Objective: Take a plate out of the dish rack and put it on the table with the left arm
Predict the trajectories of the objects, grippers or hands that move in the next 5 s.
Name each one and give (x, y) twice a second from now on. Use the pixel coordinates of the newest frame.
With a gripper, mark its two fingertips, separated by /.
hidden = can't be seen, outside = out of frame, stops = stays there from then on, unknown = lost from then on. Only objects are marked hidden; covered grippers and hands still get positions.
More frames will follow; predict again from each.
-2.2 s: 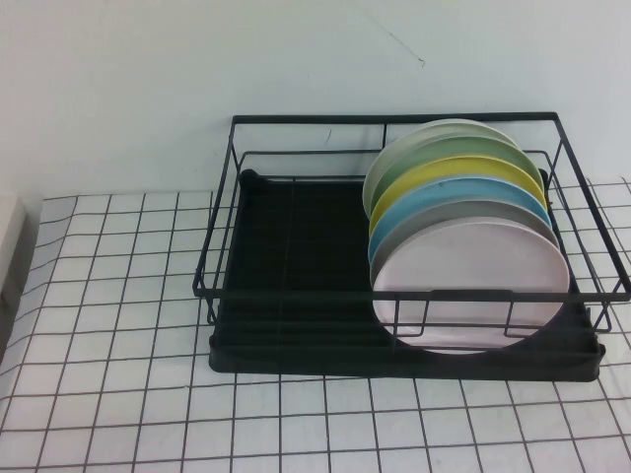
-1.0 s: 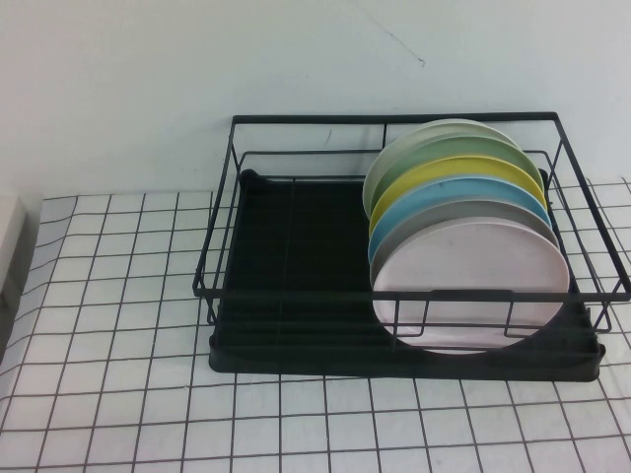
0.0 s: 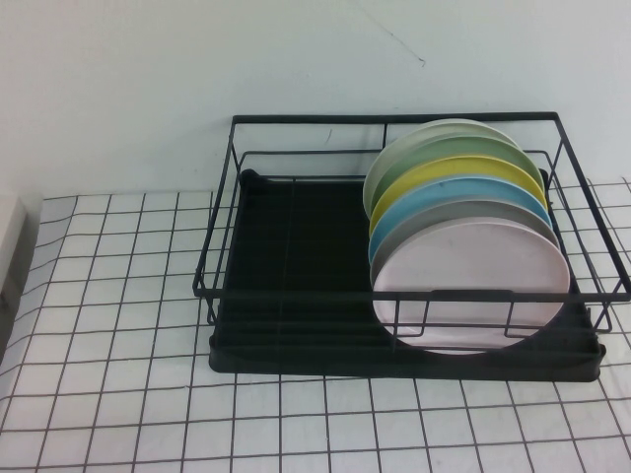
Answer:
pink plate: (470, 285) (470, 285) (470, 285) (470, 285) (470, 285) (470, 285) (470, 285) (471, 286) (472, 287) (471, 284) (474, 250)
robot's left gripper: outside outside outside outside (136, 299)/(136, 299) (305, 215)/(305, 215) (442, 227)/(453, 245) (456, 213)/(469, 243) (455, 210)/(468, 236) (446, 223)/(458, 248) (448, 214)/(454, 224)

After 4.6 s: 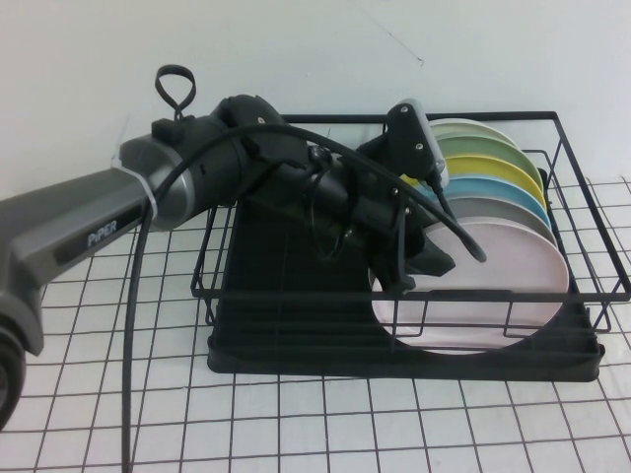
pink plate: (470, 284) (475, 241) (462, 251) (470, 422) (446, 461) (443, 457) (443, 469) stops
robot's left gripper: (446, 231)/(457, 255) (451, 186)/(457, 196) (427, 139)/(437, 147) (443, 344)/(453, 352) (420, 412)/(430, 417) (412, 407)/(424, 414) (397, 376)/(426, 402) (422, 299)/(423, 300) (327, 274)/(327, 274) (258, 359)/(258, 360) (66, 383)/(66, 383)

